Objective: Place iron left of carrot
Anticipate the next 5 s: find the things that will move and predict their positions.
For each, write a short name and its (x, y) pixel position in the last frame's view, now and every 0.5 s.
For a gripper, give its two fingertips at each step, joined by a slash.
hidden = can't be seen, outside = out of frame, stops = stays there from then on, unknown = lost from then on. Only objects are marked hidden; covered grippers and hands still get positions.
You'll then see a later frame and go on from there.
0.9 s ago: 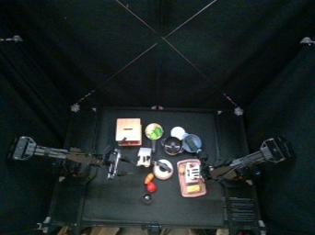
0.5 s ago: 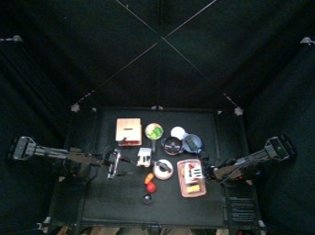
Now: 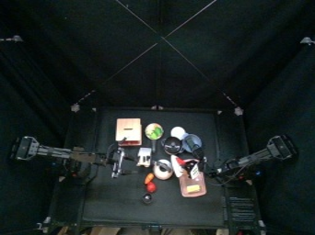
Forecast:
white and red toy iron: (179, 166) (168, 164) (162, 160) (164, 160) (165, 160) (166, 163) (166, 161) (166, 162) (158, 169) (140, 183) (131, 181)
robot's left gripper: (137, 161)/(134, 174) (149, 156)/(147, 168) (159, 153)/(158, 165) (164, 153)/(164, 165) (165, 154)/(165, 166) (165, 158)/(165, 164) (165, 159)/(165, 163) (165, 159)/(165, 163) (160, 164)/(159, 169) (138, 177)/(137, 182) (130, 175)/(129, 179)
robot's right gripper: (182, 165)/(184, 164) (172, 161)/(173, 159) (166, 163)/(167, 160) (169, 163)/(169, 160) (169, 163)/(169, 160) (169, 164)/(170, 160) (169, 166)/(171, 155) (171, 164)/(173, 154) (173, 165)/(175, 154) (175, 162)/(177, 152) (175, 162)/(178, 152)

